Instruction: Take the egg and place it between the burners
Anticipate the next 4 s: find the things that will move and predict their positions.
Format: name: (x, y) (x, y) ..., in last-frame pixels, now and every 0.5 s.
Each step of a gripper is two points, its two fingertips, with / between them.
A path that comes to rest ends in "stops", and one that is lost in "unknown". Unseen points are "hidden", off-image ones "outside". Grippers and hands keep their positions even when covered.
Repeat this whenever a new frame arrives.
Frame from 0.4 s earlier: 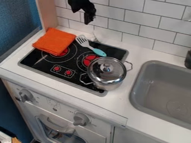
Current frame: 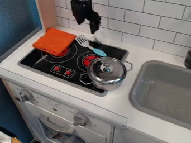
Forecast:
white toy mushroom: (97, 36) (97, 36) (97, 36) (97, 36) (96, 34) (89, 31) (74, 45) (70, 55) (66, 61)
black robot gripper: (79, 24)/(93, 33) (84, 30)/(97, 36) (88, 36)/(102, 40) (90, 38)/(104, 41) (89, 35)/(102, 38) (83, 32)/(96, 36) (68, 46)/(81, 52) (65, 54)/(78, 60) (62, 55)/(80, 61)

